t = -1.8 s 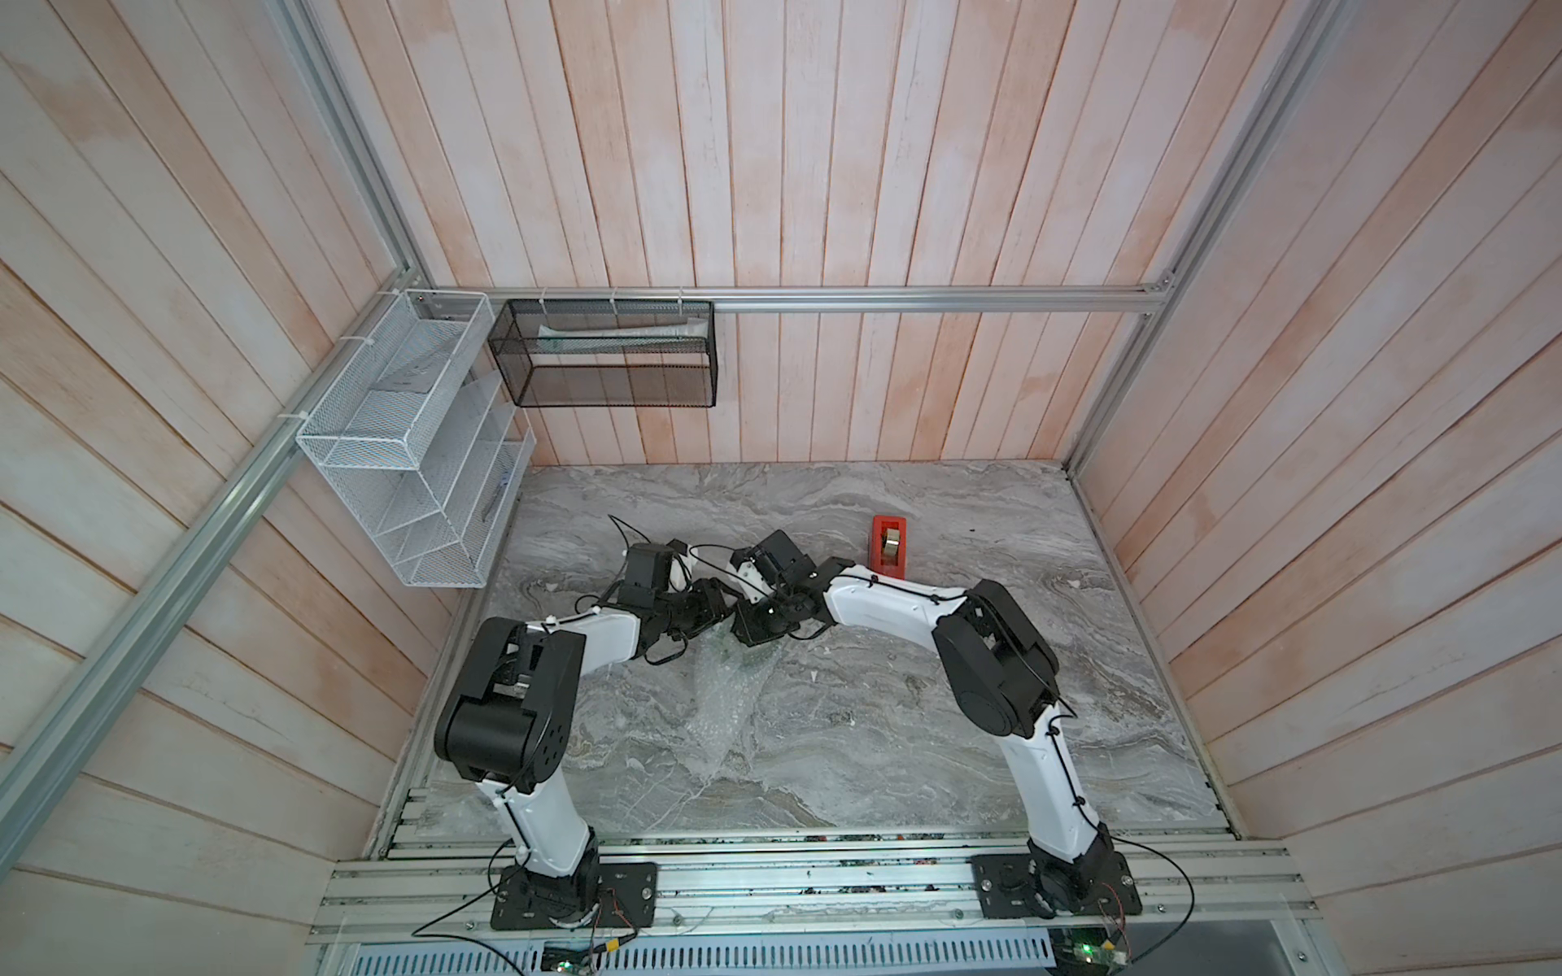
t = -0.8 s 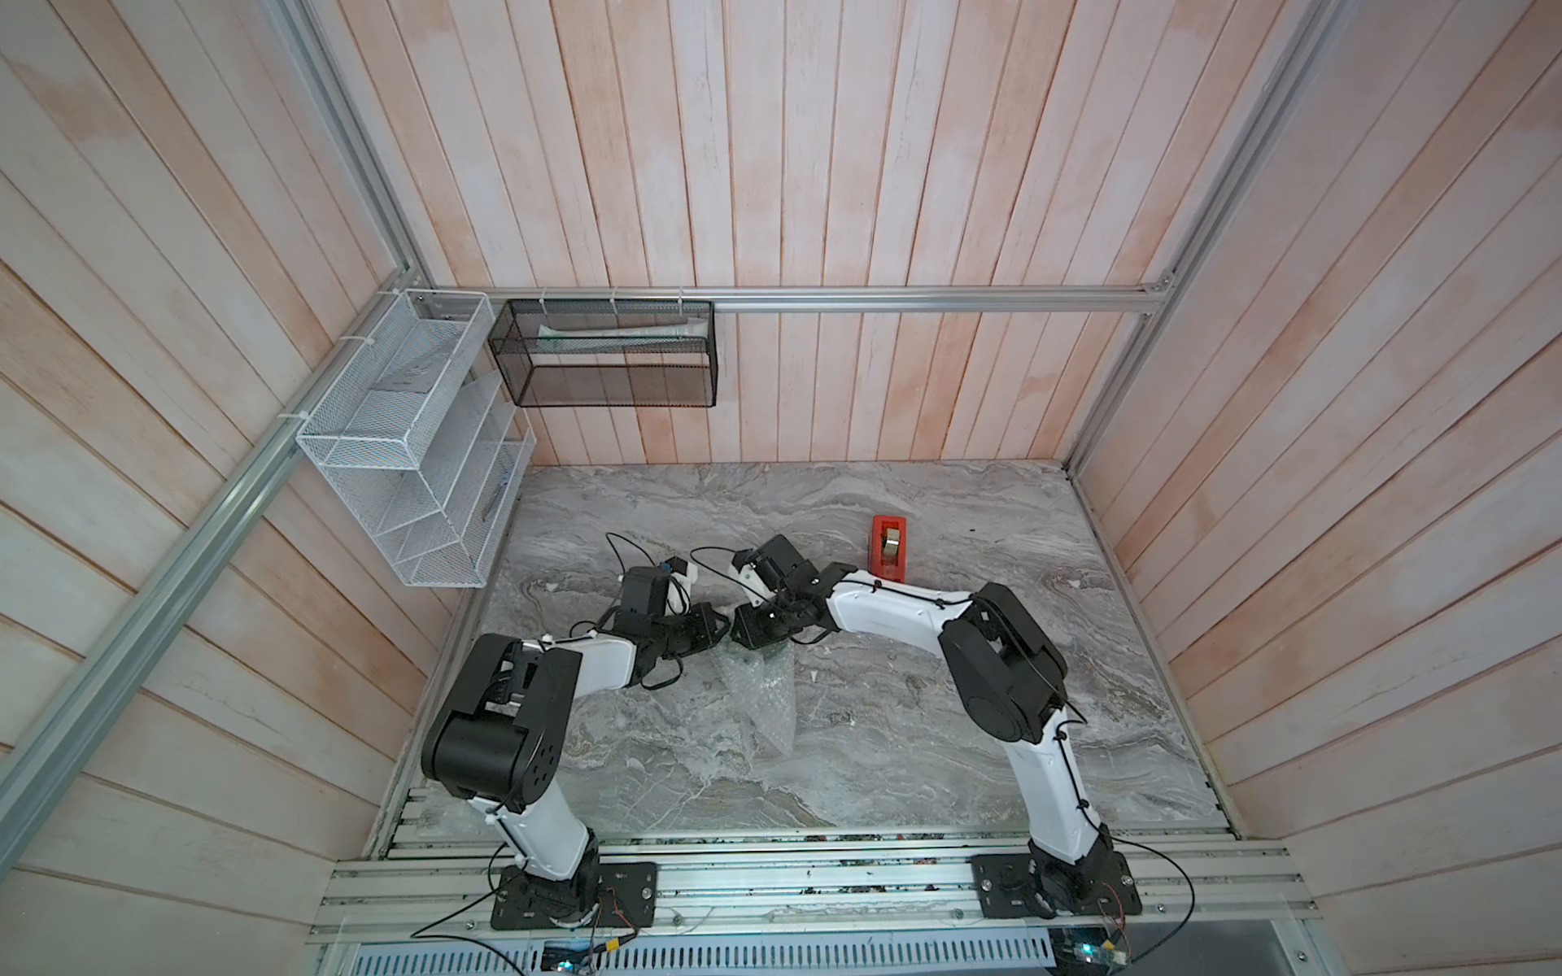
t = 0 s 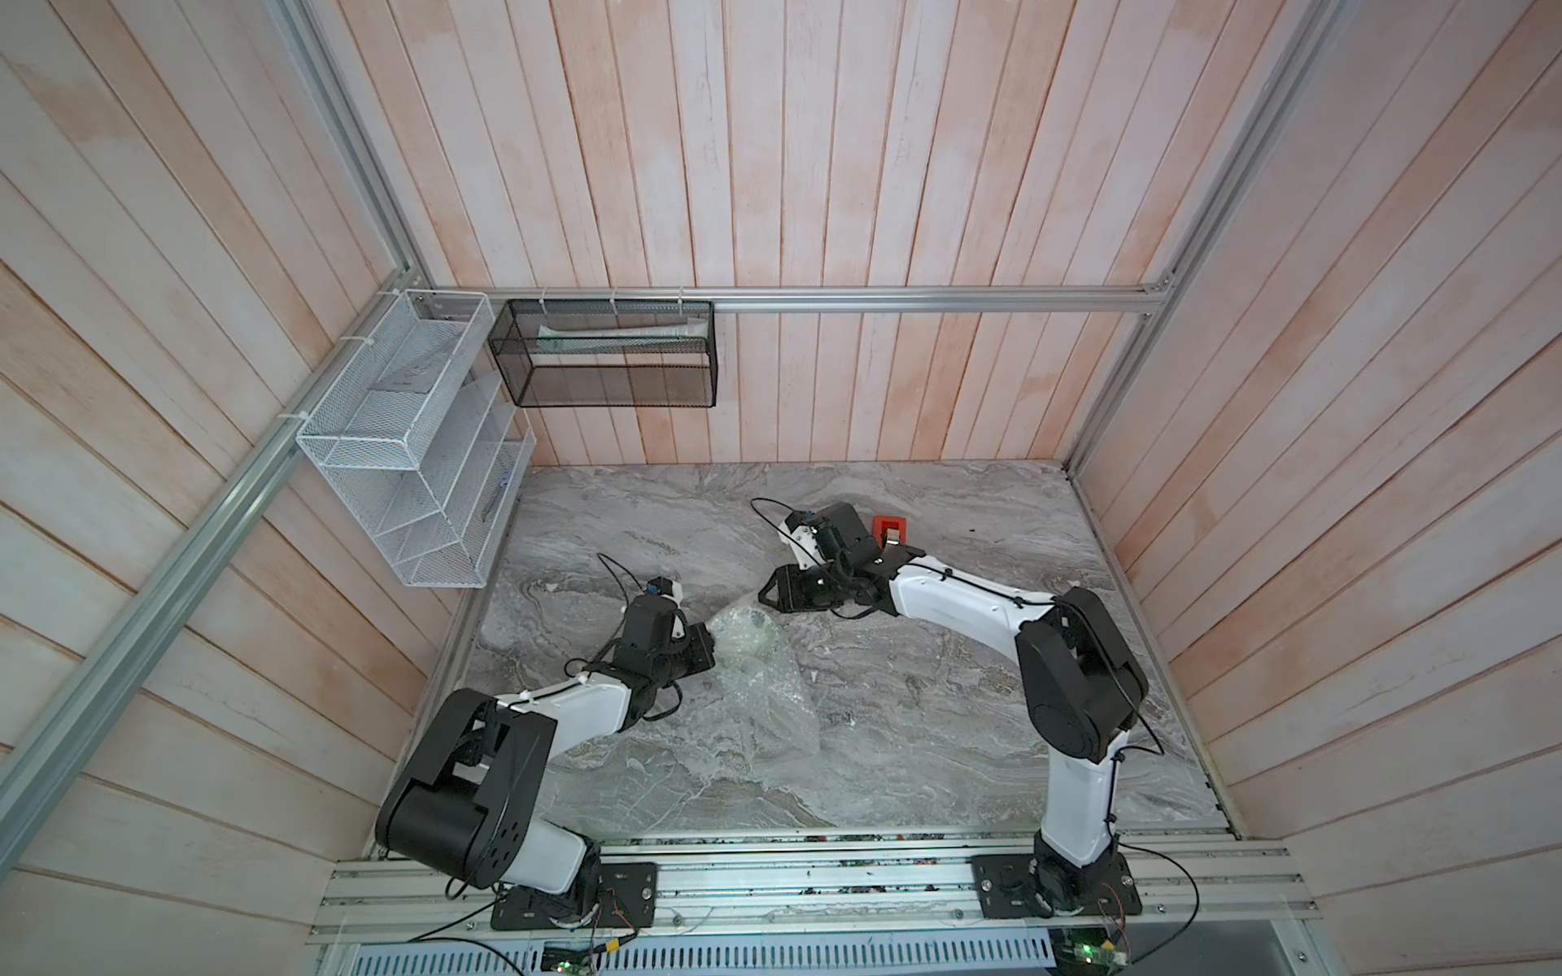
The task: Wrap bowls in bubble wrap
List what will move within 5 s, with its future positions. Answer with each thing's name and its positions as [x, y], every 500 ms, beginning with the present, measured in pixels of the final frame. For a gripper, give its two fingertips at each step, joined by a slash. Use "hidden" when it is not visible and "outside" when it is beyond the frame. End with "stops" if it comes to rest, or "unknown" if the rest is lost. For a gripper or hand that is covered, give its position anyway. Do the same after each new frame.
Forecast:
pale green bowl: [742, 637] [732, 634] [732, 634] [734, 632] [735, 630] [737, 627] [749, 625] [739, 619] [728, 613] [718, 608] [716, 603]
clear bubble wrap sheet: [761, 666] [754, 664] [754, 664] [756, 661] [757, 659] [759, 656] [752, 634] [741, 625] [731, 616] [720, 608] [718, 603]
robot's left gripper: [710, 639]/[712, 638] [697, 641]/[700, 640] [699, 640]/[701, 639] [700, 638]/[702, 637] [701, 637]/[703, 636] [703, 636]/[706, 635] [722, 636]/[725, 635] [715, 638]/[718, 637] [707, 631]/[710, 629] [683, 637]/[699, 628] [672, 659]/[708, 640]
robot's right gripper: [760, 597]/[778, 596] [803, 630]/[822, 638] [804, 672]/[820, 685] [796, 715]/[811, 728] [794, 717]/[808, 731] [794, 713]/[794, 713] [760, 634]/[760, 634] [741, 626]/[741, 626] [729, 625]/[729, 626] [718, 610]/[718, 610] [719, 601]/[719, 601]

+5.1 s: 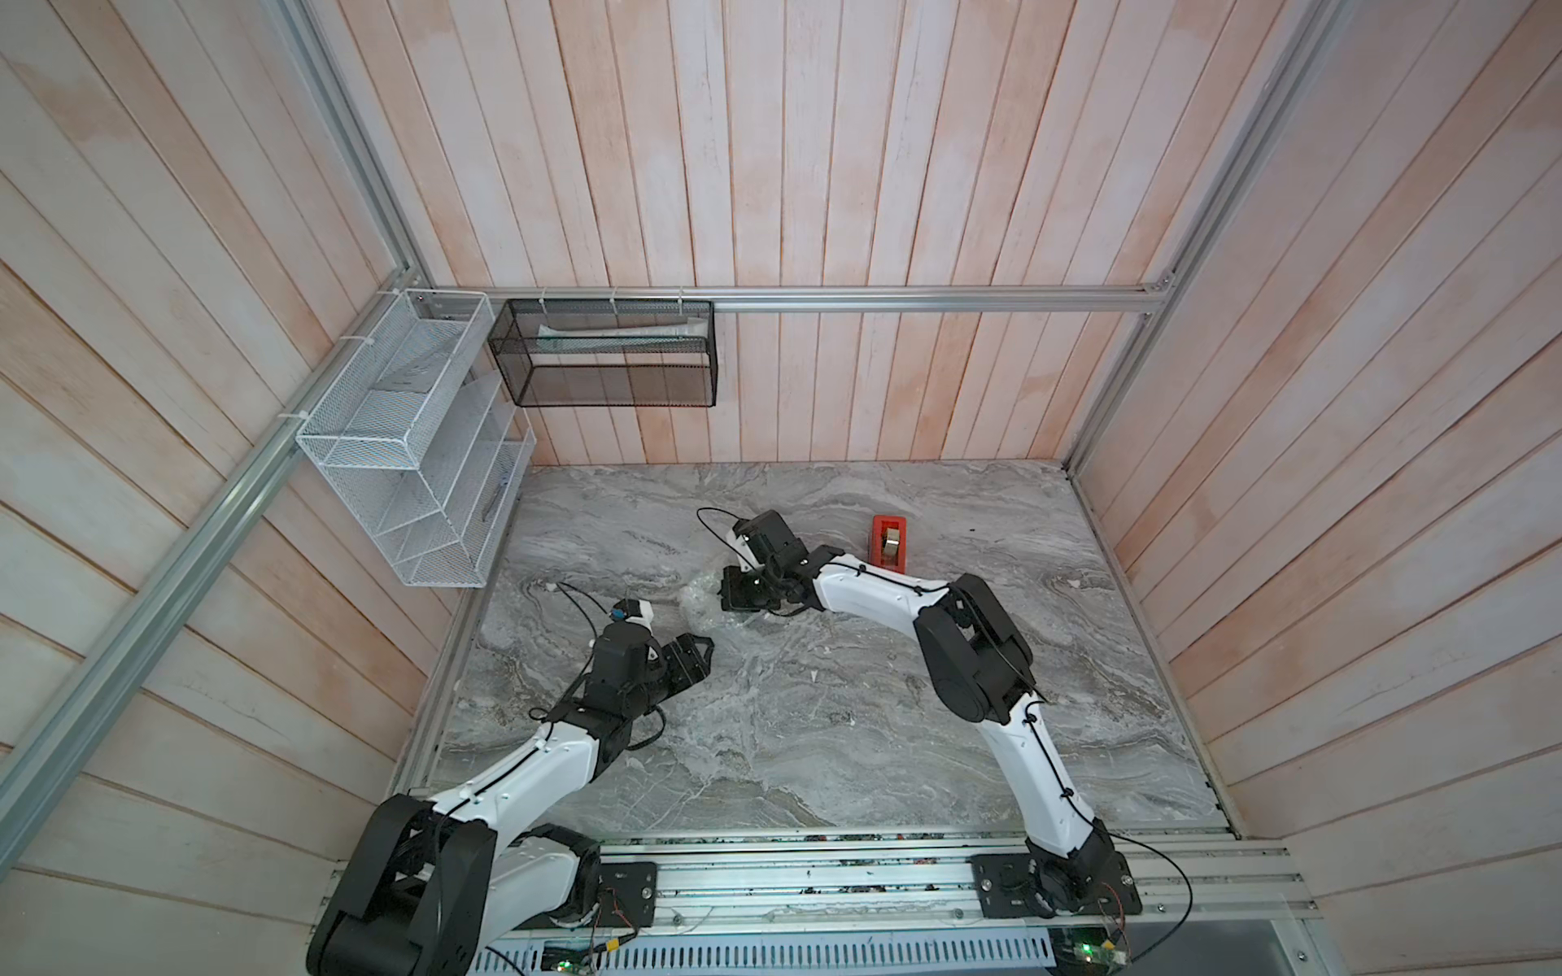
pale green bowl: [715, 603] [715, 603] [715, 602] [715, 597] [718, 590] [723, 586] [727, 591] [725, 615] [725, 639] stops
clear bubble wrap sheet: [718, 603] [718, 603] [718, 602] [718, 597] [721, 590] [726, 586] [729, 591] [727, 617] [725, 642] stops
robot's left gripper: [677, 662]/[712, 643] [698, 645]/[728, 627] [706, 630]/[732, 614] [700, 622]/[720, 606] [706, 610]/[715, 602] [709, 606]/[713, 602] [707, 612]/[709, 610] [700, 637]/[703, 635] [699, 665]/[702, 662] stops
robot's right gripper: [718, 601]/[719, 601] [718, 601]/[718, 601] [718, 600]/[719, 600] [718, 600]/[718, 600] [722, 594]/[722, 595] [728, 594]/[728, 594] [737, 571]/[747, 575] [736, 571]/[747, 575] [715, 642]/[723, 642] [728, 629]/[736, 630] [731, 607]/[738, 610]

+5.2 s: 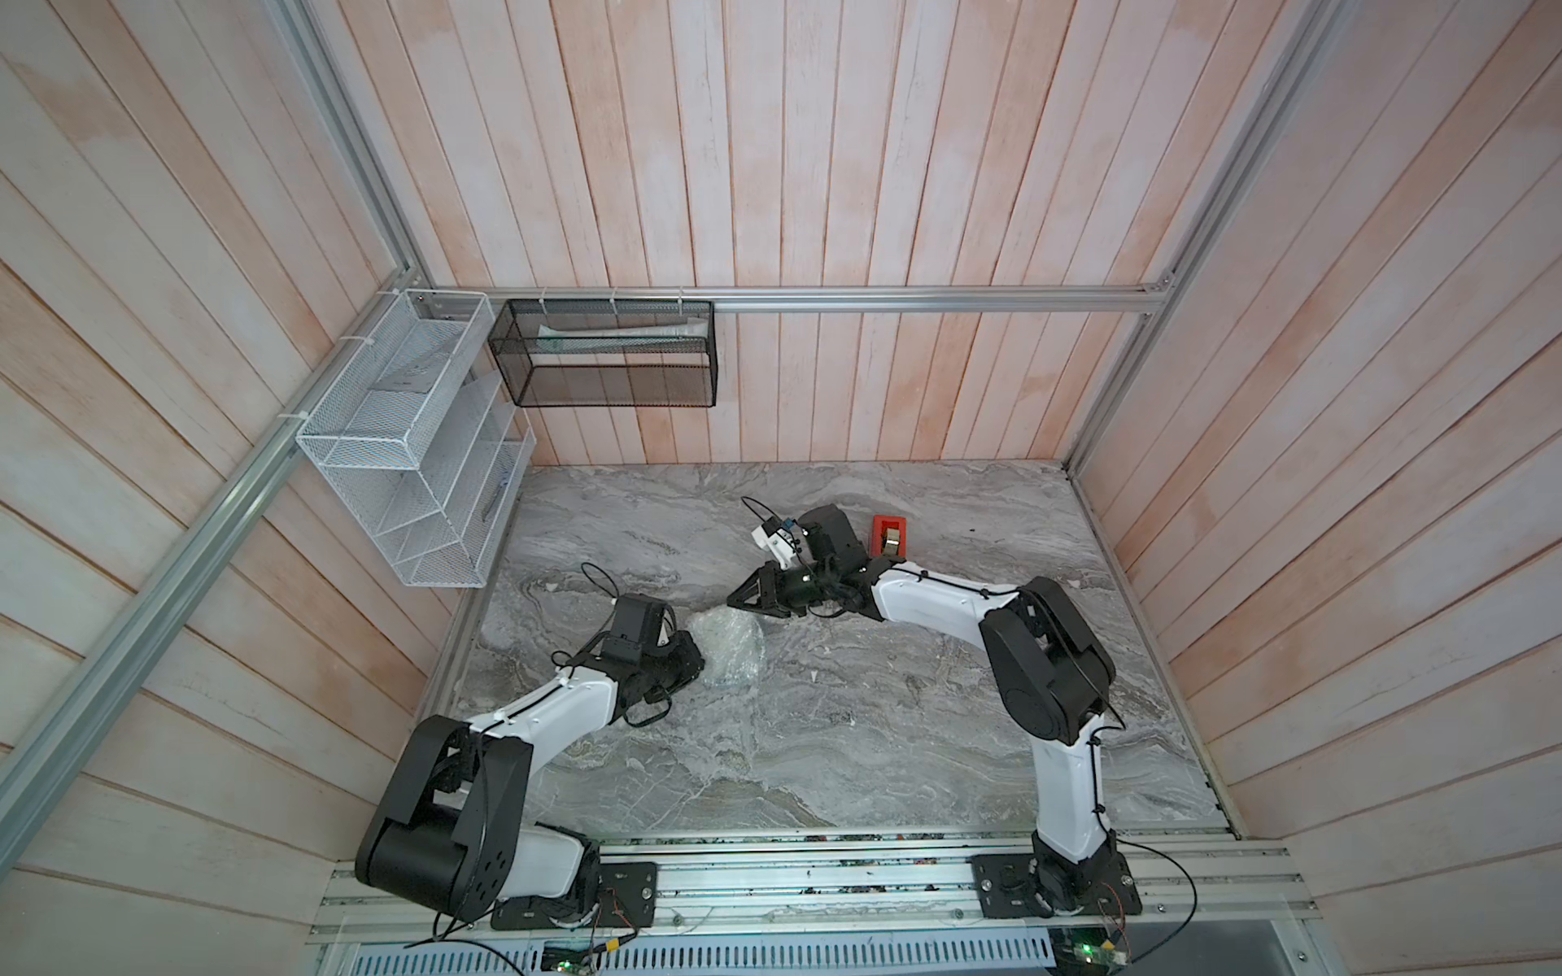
robot's right gripper: [727, 602]/[734, 605] [713, 615]/[720, 617] [720, 607]/[728, 609] [847, 528]/[857, 536] [906, 561]/[918, 572] [896, 557]/[906, 568] [880, 553]/[888, 562] [884, 557]/[884, 557] [890, 515]/[890, 515] [895, 508]/[895, 508] [888, 550]/[889, 550]

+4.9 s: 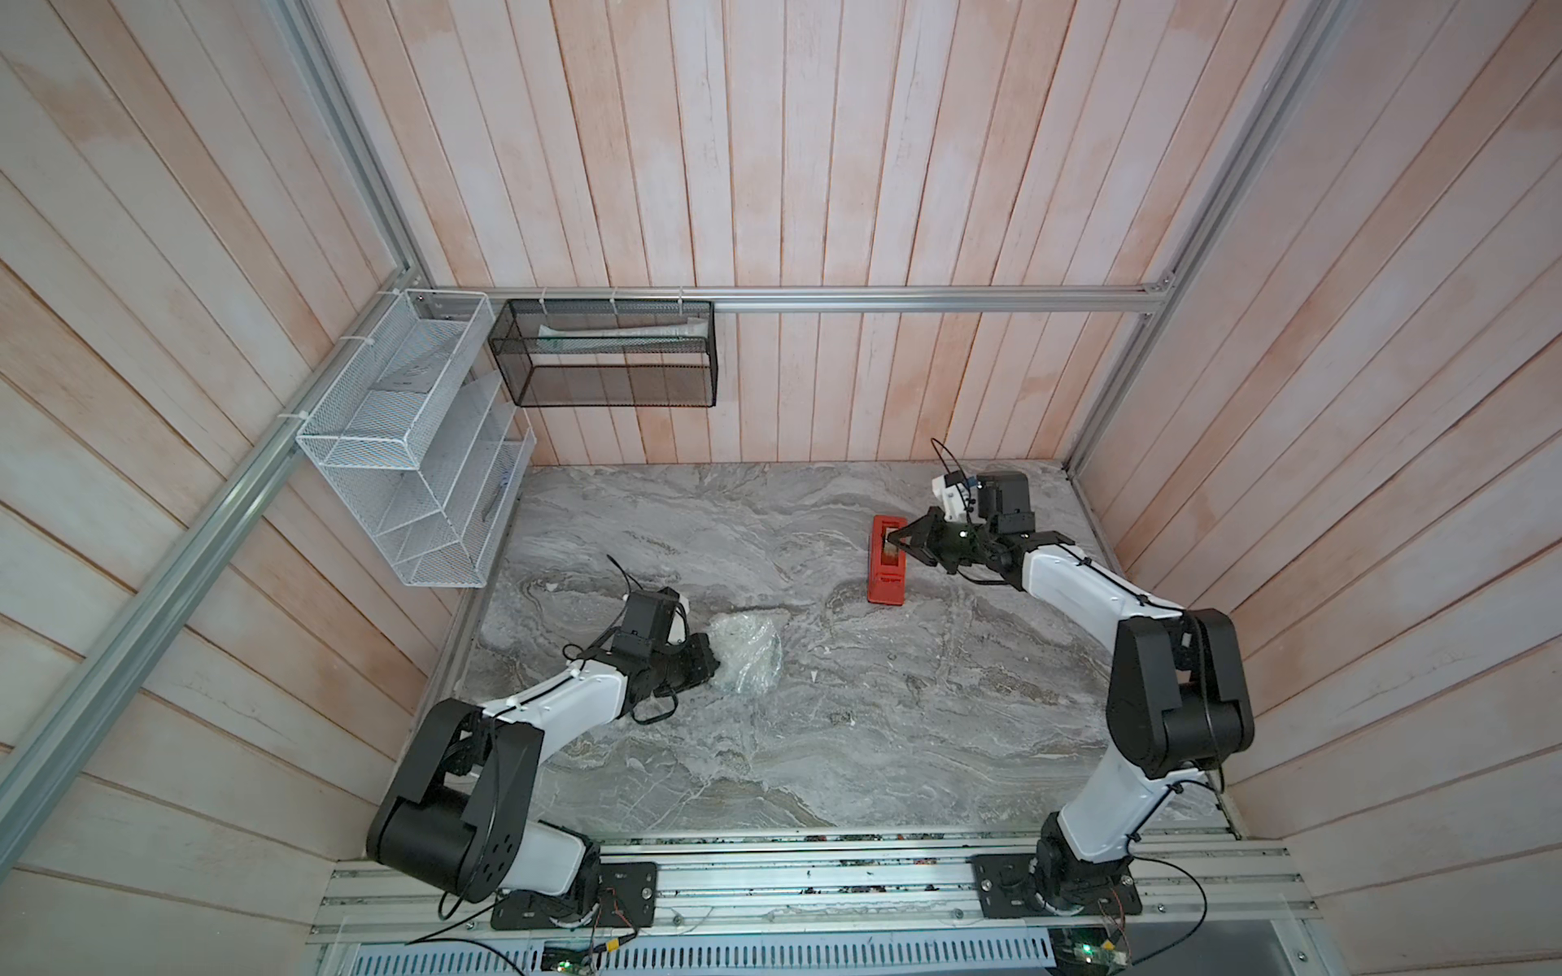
red tape dispenser: [886, 559] [886, 573] [886, 586] [886, 588] [886, 591] [886, 594] [886, 599] [886, 605] [874, 590] [871, 573] [871, 571]
robot's right gripper: [889, 537]/[889, 537] [884, 599]/[884, 599] [886, 630]/[886, 630] [884, 634]/[884, 634] [886, 619]/[886, 619] [883, 617]/[883, 618] [887, 642]/[887, 642] [882, 652]/[883, 652] [875, 636]/[875, 636] stops

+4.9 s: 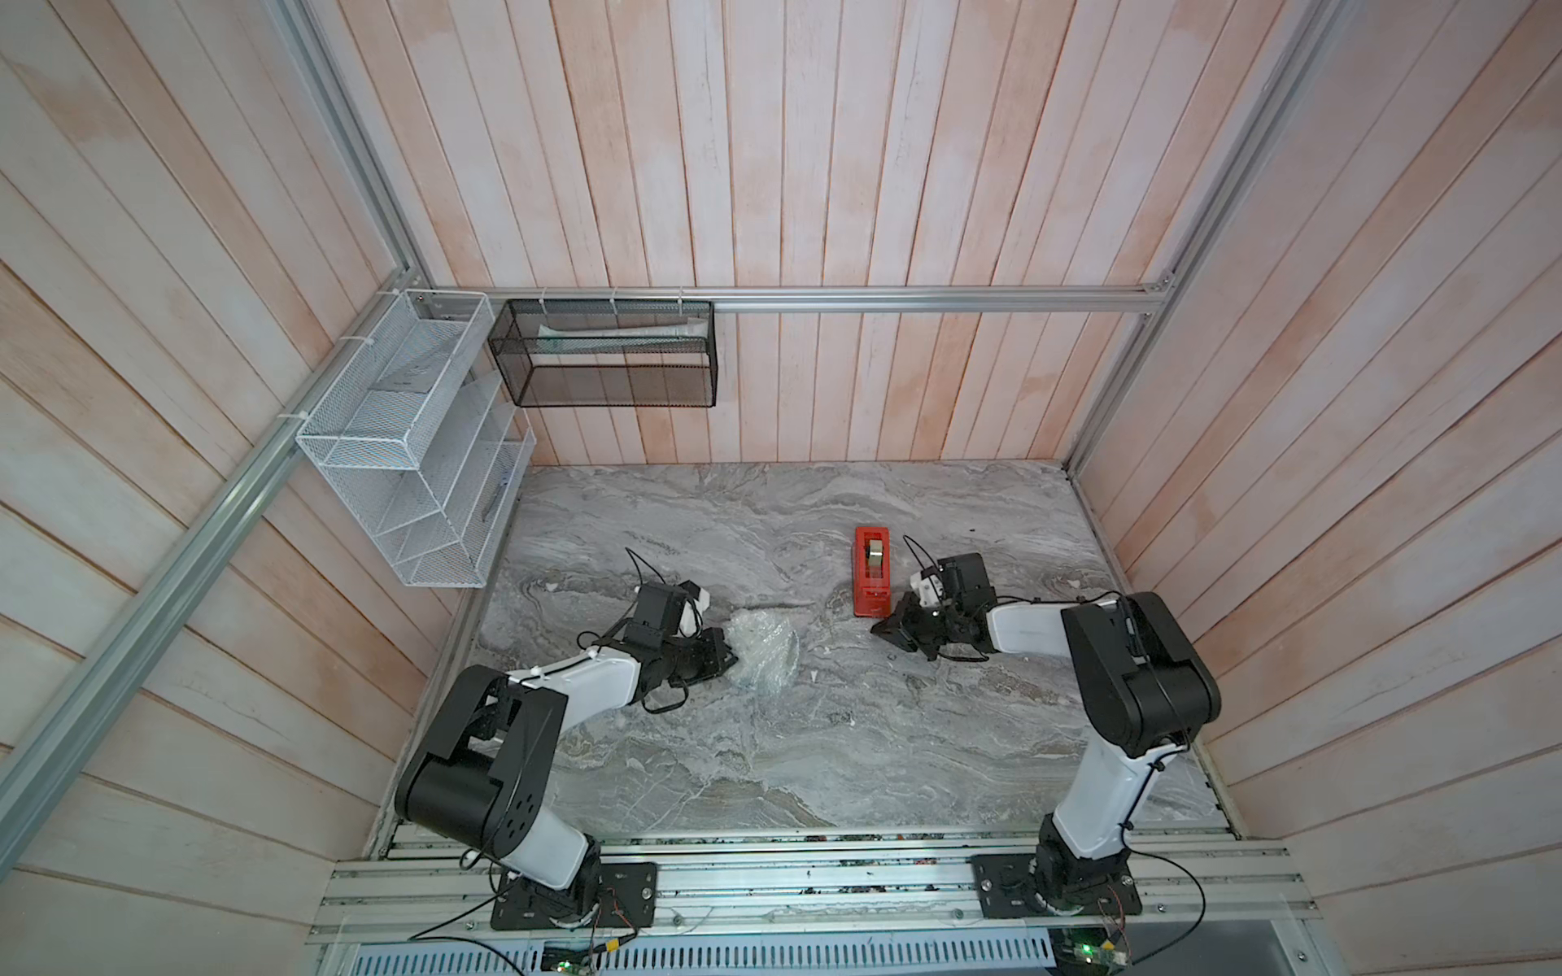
robot's left gripper: [734, 659]/[736, 658] [735, 659]/[738, 658] [735, 659]/[738, 658] [733, 661]/[736, 660] [732, 662]/[735, 661] [734, 660]/[737, 659] [739, 656]/[742, 655] [732, 650]/[741, 647] [713, 640]/[731, 633] [696, 626]/[721, 616] [703, 606]/[733, 598]
robot's right gripper: [873, 630]/[873, 631] [792, 598]/[792, 598] [752, 644]/[753, 644] [743, 655]/[743, 655] [752, 646]/[752, 646] [751, 643]/[751, 643] [754, 638]/[755, 638] [752, 631]/[752, 631] [752, 629]/[752, 629] [751, 623]/[751, 623] [747, 616]/[747, 617]

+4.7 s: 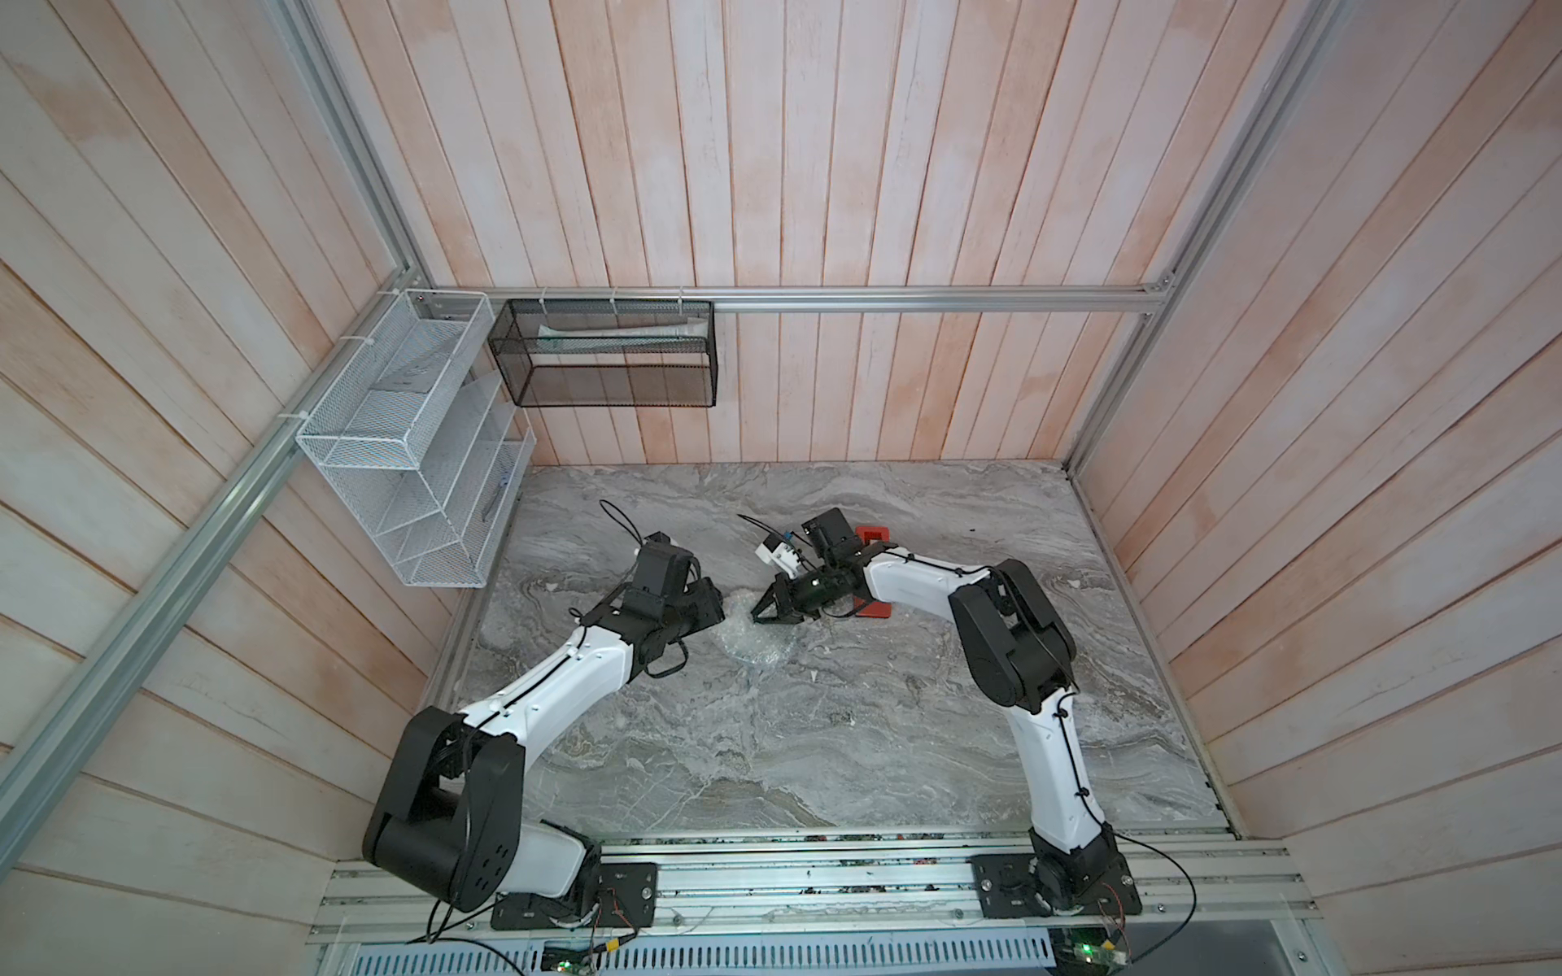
robot's left gripper: [691, 608]/[721, 597] [716, 606]/[744, 603] [725, 603]/[749, 603] [732, 596]/[747, 596] [729, 593]/[744, 594] [729, 593]/[739, 593] [727, 591]/[736, 592] stops

